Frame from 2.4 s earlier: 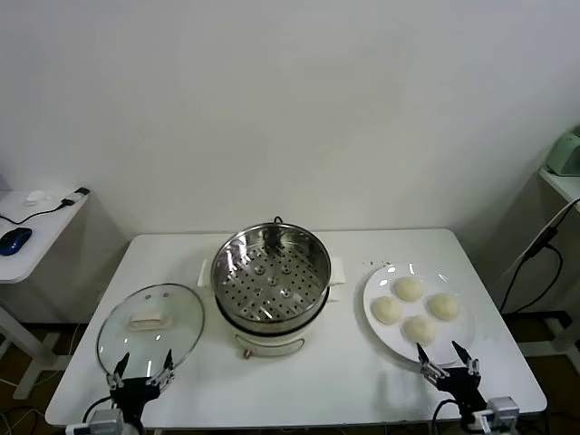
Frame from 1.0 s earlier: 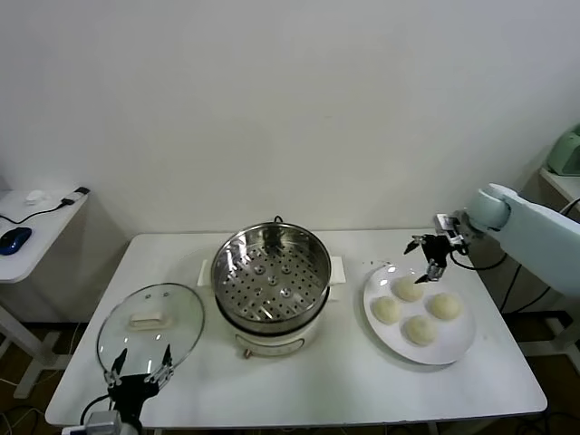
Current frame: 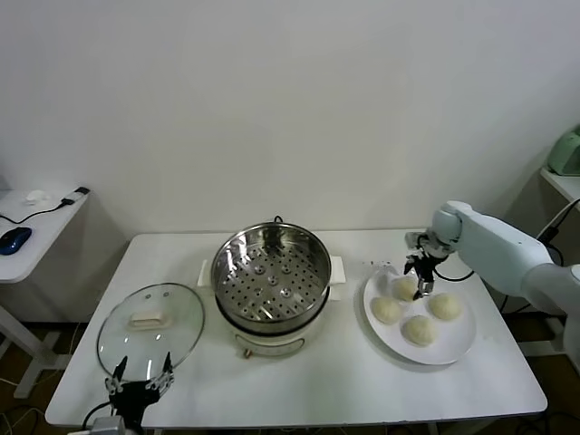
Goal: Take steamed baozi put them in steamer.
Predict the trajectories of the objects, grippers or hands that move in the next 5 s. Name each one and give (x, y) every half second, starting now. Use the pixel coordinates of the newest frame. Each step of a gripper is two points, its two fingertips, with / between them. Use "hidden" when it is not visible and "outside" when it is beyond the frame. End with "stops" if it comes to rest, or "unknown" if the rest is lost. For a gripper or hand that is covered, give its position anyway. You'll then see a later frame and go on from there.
white baozi: (407, 288) (398, 262) (358, 239) (301, 234) (288, 243) (276, 252) stops
robot's left gripper: (127, 357)/(168, 352) (131, 357)/(172, 352) (134, 352)/(176, 347) stops
robot's right gripper: (408, 277)/(415, 300) (404, 261)/(412, 283) (326, 210)/(345, 231) (275, 236)/(303, 244) (261, 249)/(287, 253) (256, 250)/(288, 255) (277, 229)/(310, 240) (378, 240)/(402, 268) (397, 285)/(409, 315) (388, 292)/(395, 322) (387, 297)/(393, 320)

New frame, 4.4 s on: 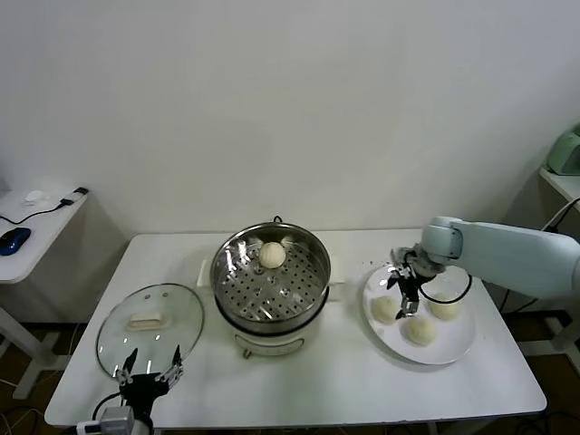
white baozi: (387, 310) (385, 309) (387, 289) (340, 230) (261, 251) (242, 275) stops
white baozi: (420, 330) (420, 330) (420, 330) (420, 330) (420, 330) (420, 330) (420, 330) (420, 330) (420, 330) (420, 330) (415, 316)
robot's right gripper: (389, 291)/(396, 321) (386, 298)/(392, 322) (385, 268)/(391, 290) (323, 220)/(328, 245) (256, 245)/(262, 270) (241, 265)/(245, 289) (244, 254)/(251, 284) (342, 237)/(354, 267) (423, 284)/(436, 317) (426, 308)/(436, 341) (418, 313)/(426, 345)

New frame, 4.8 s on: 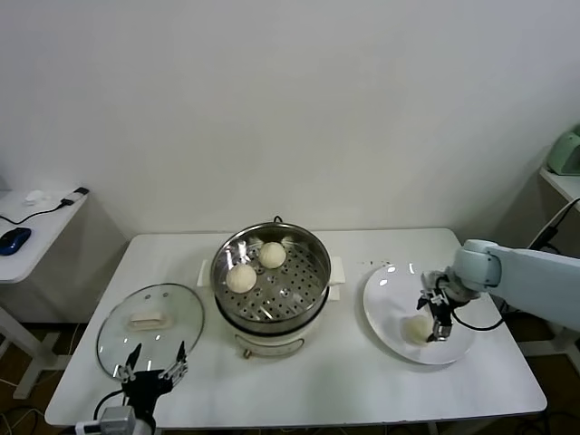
white baozi: (420, 330) (408, 294) (397, 258) (361, 266) (320, 284) (279, 303) (270, 306) stops
robot's right gripper: (420, 311)/(429, 344) (418, 317)/(425, 343) (395, 253)/(405, 276) (292, 236)/(317, 251) (261, 286)/(290, 289) (258, 307)/(287, 308) (257, 299)/(294, 303) (332, 230)/(365, 249) (440, 260)/(461, 290) (455, 284)/(468, 314) (445, 290)/(455, 320)

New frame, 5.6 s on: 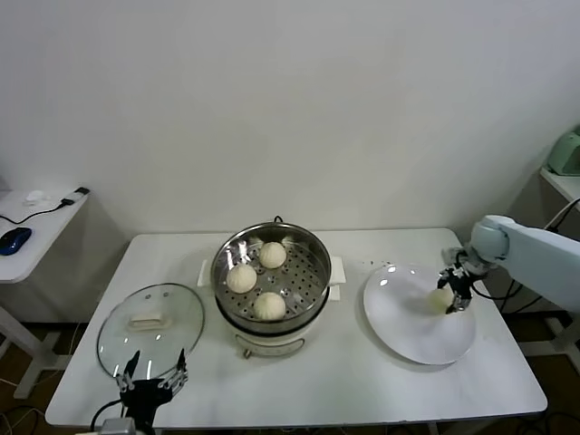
white baozi: (442, 300) (380, 247) (337, 254) (299, 276) stops
robot's left gripper: (139, 352)/(182, 349) (142, 345)/(185, 342) (143, 345)/(186, 342) (144, 346)/(187, 343) (144, 343)/(188, 341) (146, 340)/(189, 338) (143, 332)/(186, 330) (132, 321)/(177, 320) (124, 320)/(170, 321) (108, 311)/(150, 320) (135, 317)/(154, 334)
robot's right gripper: (440, 289)/(448, 312) (381, 232)/(387, 257) (308, 246)/(316, 273) (300, 266)/(306, 291) (298, 261)/(306, 292) (287, 241)/(293, 272) (305, 160)/(290, 189) (387, 178)/(359, 194) (445, 251)/(413, 257) (444, 306)/(411, 308) (442, 326)/(408, 328)

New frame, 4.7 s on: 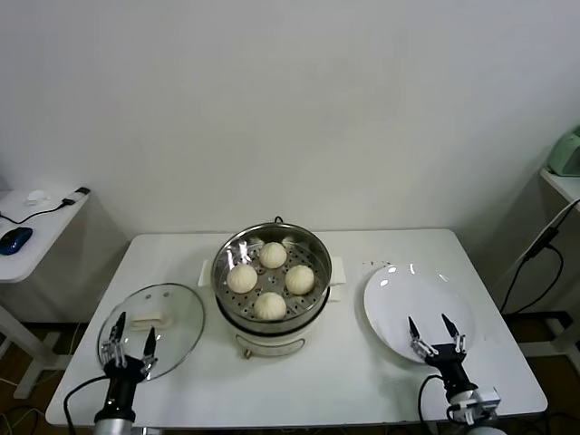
glass lid with white handle: (150, 332) (150, 332) (150, 332) (150, 332) (145, 332) (123, 304) (164, 269) (235, 270) (271, 269) stops
robot's left gripper: (122, 312)/(153, 326) (138, 315)/(152, 333) (135, 301)/(145, 320) (139, 304)/(145, 317) (135, 309)/(136, 311) (106, 283)/(108, 284) (138, 237)/(139, 239) (217, 240)/(219, 243) (256, 237)/(257, 239) (263, 242)/(264, 244) (260, 243)/(260, 245)
robot's right gripper: (441, 317)/(408, 319) (444, 330)/(410, 332) (444, 338)/(409, 340) (443, 342)/(409, 344) (444, 341)/(409, 343) (450, 337)/(414, 338) (451, 328)/(415, 330) (447, 327)/(411, 329) (451, 333)/(415, 335) (457, 334)/(420, 335) (456, 335)/(419, 337)

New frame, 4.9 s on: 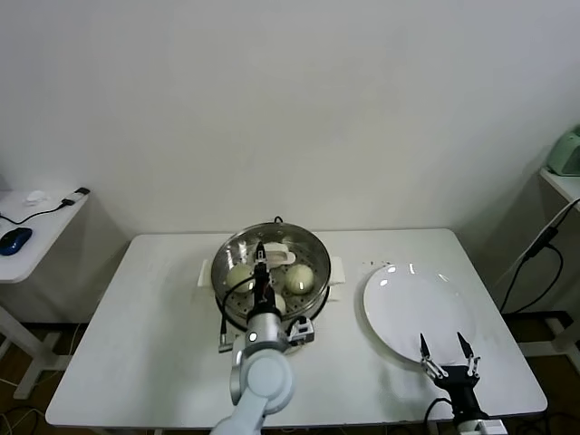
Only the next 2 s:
robot's left gripper: (260, 243)/(260, 245) (262, 242)/(264, 253) (251, 238)/(264, 264) (184, 245)/(220, 264) (144, 285)/(184, 291)
robot's right gripper: (457, 335)/(420, 336) (452, 335)/(415, 337) (448, 334)/(411, 336) (447, 327)/(410, 329) (450, 326)/(413, 326)

